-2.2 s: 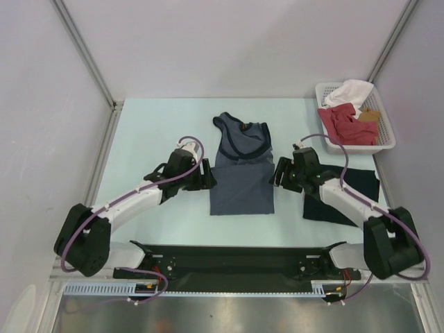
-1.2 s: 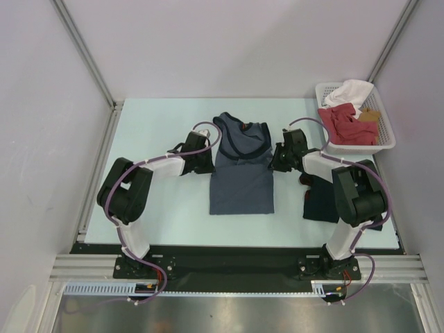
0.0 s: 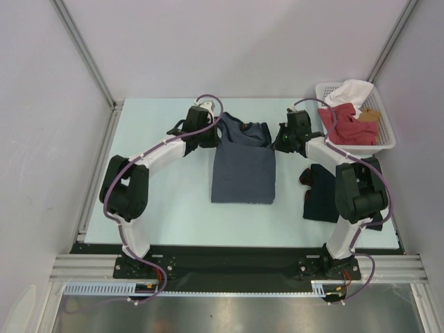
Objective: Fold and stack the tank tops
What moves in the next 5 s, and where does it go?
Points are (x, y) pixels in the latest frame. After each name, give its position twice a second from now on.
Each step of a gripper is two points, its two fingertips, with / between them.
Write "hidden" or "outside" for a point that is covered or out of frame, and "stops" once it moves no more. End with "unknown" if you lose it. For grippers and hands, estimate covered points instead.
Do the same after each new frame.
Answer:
blue printed tank top: (243, 162) (243, 162) (243, 162) (243, 162) (243, 162) (242, 168) (239, 180) (237, 181) (238, 169) (239, 164) (237, 155)
robot's left gripper: (220, 142)/(220, 142) (208, 152)/(224, 151) (205, 178)/(222, 179) (206, 195)/(218, 195) (211, 199)/(219, 199) (215, 202)/(215, 202) (210, 224)/(210, 224) (207, 217)/(207, 217) (206, 185)/(206, 185) (207, 157)/(207, 157) (208, 137)/(208, 137)
robot's right gripper: (273, 147)/(273, 147) (268, 150)/(282, 154) (272, 189)/(284, 192) (267, 199)/(275, 201) (271, 203)/(271, 203) (269, 204)/(269, 204) (272, 219)/(272, 219) (271, 208)/(271, 208) (273, 175)/(273, 175) (269, 146)/(269, 146) (263, 127)/(263, 127)

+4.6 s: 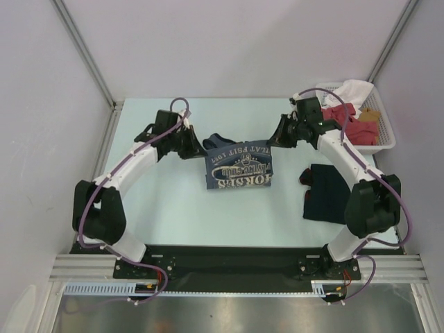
blue printed tank top: (239, 164) (237, 154) stops
robot's left gripper: (206, 155)/(206, 155) (208, 136)/(208, 136) (208, 130)/(208, 130) (195, 133)/(211, 124) (225, 141)/(231, 138) (221, 166)/(225, 164) (220, 140)/(227, 136) (227, 149)/(231, 145) (204, 142)/(220, 135) (199, 156)/(217, 149) (209, 150)/(223, 144)
robot's right gripper: (268, 144)/(268, 144) (263, 127)/(263, 127) (261, 125)/(261, 125) (258, 129)/(264, 134) (246, 141)/(246, 141) (252, 165)/(252, 165) (248, 138)/(248, 138) (242, 146)/(242, 146) (251, 130)/(260, 136) (259, 146)/(275, 151) (250, 148)/(261, 149)

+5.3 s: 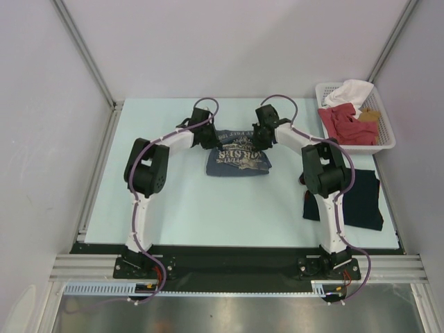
blue printed tank top: (238, 155) (253, 175) (294, 182) (333, 192) (347, 194) (346, 196) (345, 192) (344, 191) stops
robot's left gripper: (221, 146)/(221, 146) (235, 167)/(235, 167) (275, 176)/(275, 176) (316, 184)/(316, 184) (334, 186)/(334, 186) (329, 184)/(329, 184) (326, 177)/(328, 178) (310, 172)/(327, 173) (312, 160)/(328, 162) (336, 184)/(338, 184) (312, 192)/(314, 192)
robot's right gripper: (255, 150)/(255, 150) (265, 160)/(265, 160) (307, 165)/(307, 165) (350, 179)/(350, 179) (369, 183)/(369, 183) (368, 193)/(368, 193) (369, 189)/(369, 189) (372, 181)/(378, 196) (381, 170)/(387, 179) (368, 180)/(368, 180) (359, 177)/(361, 180)

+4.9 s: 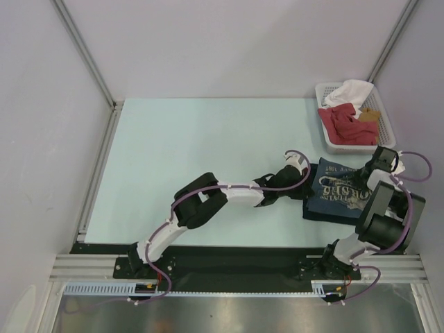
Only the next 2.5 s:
robot's left gripper: (313, 193)/(314, 193) (326, 175)/(330, 175) (328, 169)/(332, 169) (299, 159)/(309, 157) (261, 126)/(284, 130) (183, 190)/(204, 191)
robot's right gripper: (358, 180)/(358, 180) (387, 182)/(387, 182) (369, 211)/(369, 211) (383, 207)/(383, 210) (328, 156)/(346, 169) (273, 173)/(293, 173)

